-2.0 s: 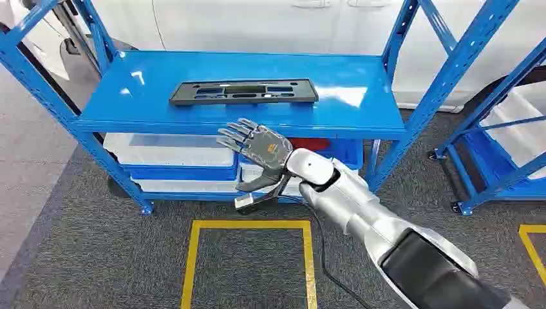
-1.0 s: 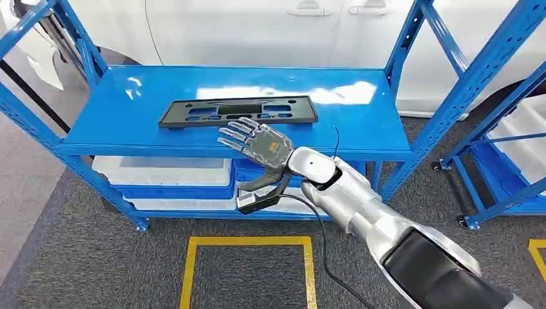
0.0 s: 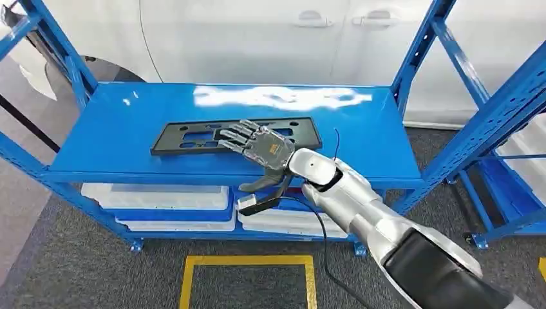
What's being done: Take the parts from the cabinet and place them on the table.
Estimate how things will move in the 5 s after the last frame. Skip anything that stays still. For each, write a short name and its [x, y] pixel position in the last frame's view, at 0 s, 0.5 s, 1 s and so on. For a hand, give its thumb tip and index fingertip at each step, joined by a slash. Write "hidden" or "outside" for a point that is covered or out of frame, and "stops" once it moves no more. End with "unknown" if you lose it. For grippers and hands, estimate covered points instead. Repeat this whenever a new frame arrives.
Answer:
black plastic license plate bracket: [236, 137] [244, 147] [246, 159] [242, 170] [244, 168] [252, 164] [209, 130] [210, 44] [264, 81] [276, 102] [281, 100]
right robot hand: [239, 188]/[218, 143] [245, 193]/[225, 148] [258, 199]/[237, 156] [270, 199]/[246, 159] [279, 183]/[258, 155] [282, 172]/[268, 153] [265, 142]/[249, 121] [254, 89]/[248, 56] [270, 153]/[286, 128] [281, 181]/[298, 157] [282, 179]/[300, 159]

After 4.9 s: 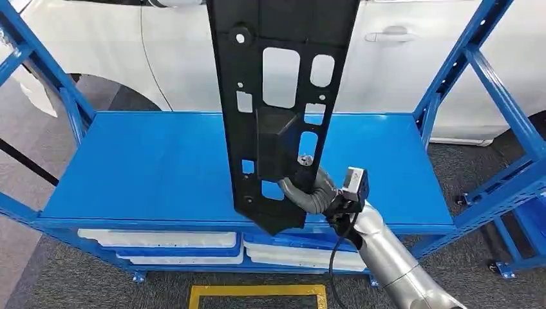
black plastic license plate bracket: [281, 101] [281, 99] [285, 91] [288, 86] [299, 79] [306, 72] [311, 72] [312, 74] [320, 74] [346, 81] [376, 90]
right robot hand: [281, 180]/[299, 160] [286, 174]/[303, 155] [291, 164]/[308, 146] [292, 160]/[310, 141] [299, 153]/[319, 135] [304, 152]/[324, 134] [307, 152]/[328, 135] [309, 153]/[329, 136] [316, 153]/[335, 136] [332, 163]/[353, 147] [351, 176]/[374, 160]

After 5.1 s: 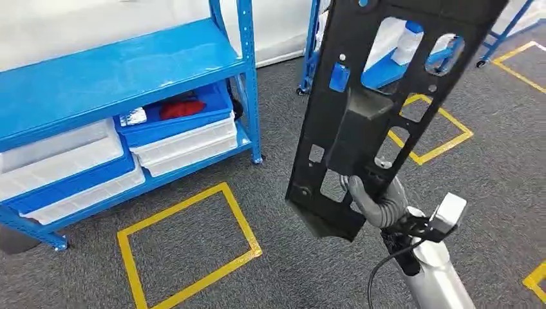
black plastic license plate bracket: [380, 91] [428, 159] [451, 175] [461, 183] [473, 181] [480, 176] [487, 174] [488, 173] [494, 168] [488, 164] [480, 161]
right robot hand: [353, 178]/[377, 162] [390, 237]/[425, 225] [401, 255]/[441, 246] [406, 265]/[448, 257] [415, 265]/[457, 258] [416, 259]/[460, 254] [420, 257]/[464, 254] [419, 256]/[464, 252] [421, 247]/[464, 243] [418, 244]/[459, 240] [416, 241]/[457, 237]

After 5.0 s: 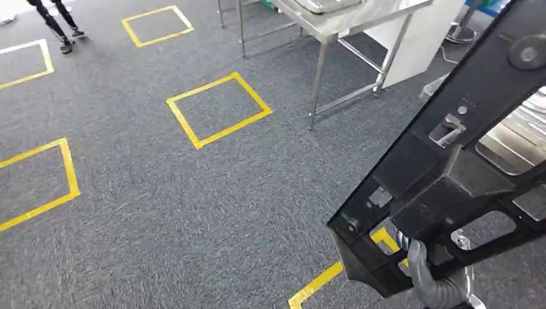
black plastic license plate bracket: [479, 161] [485, 158] [485, 158] [483, 157] [482, 159] [486, 159] [482, 159] [480, 157] [483, 152] stops

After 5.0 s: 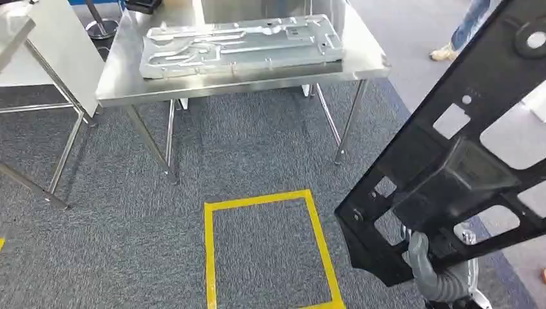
black plastic license plate bracket: [485, 150] [491, 150] [489, 151] [485, 150] [481, 150] [486, 151] [484, 153] [488, 153] [488, 155] [488, 158] [452, 125]
right robot hand: [418, 232]/[464, 234] [421, 232]/[467, 236] [418, 232]/[465, 236] [416, 232]/[462, 235] [415, 233]/[460, 235] [417, 233]/[462, 235] [416, 235]/[461, 236] [418, 233]/[461, 234] [419, 236]/[463, 236] [419, 238]/[462, 239] [404, 206]/[443, 196]

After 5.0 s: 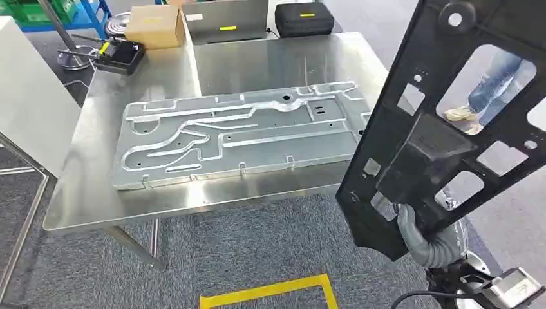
black plastic license plate bracket: [452, 125] [384, 40] [415, 61] [404, 87] [389, 118] [367, 126] [367, 125] [365, 117] [375, 108] [343, 83] [339, 67]
right robot hand: [404, 206]/[443, 196] [431, 98]/[418, 63] [442, 91]/[429, 63] [439, 98]/[425, 63] [436, 103]/[422, 60] [438, 101]/[425, 59] [446, 100]/[434, 59] [473, 102]/[470, 57] [497, 254]/[535, 202] outside outside
bystander's hand: outside outside outside outside outside outside outside outside [431, 57]/[434, 62] [380, 21]/[381, 28] [372, 18]/[374, 25]

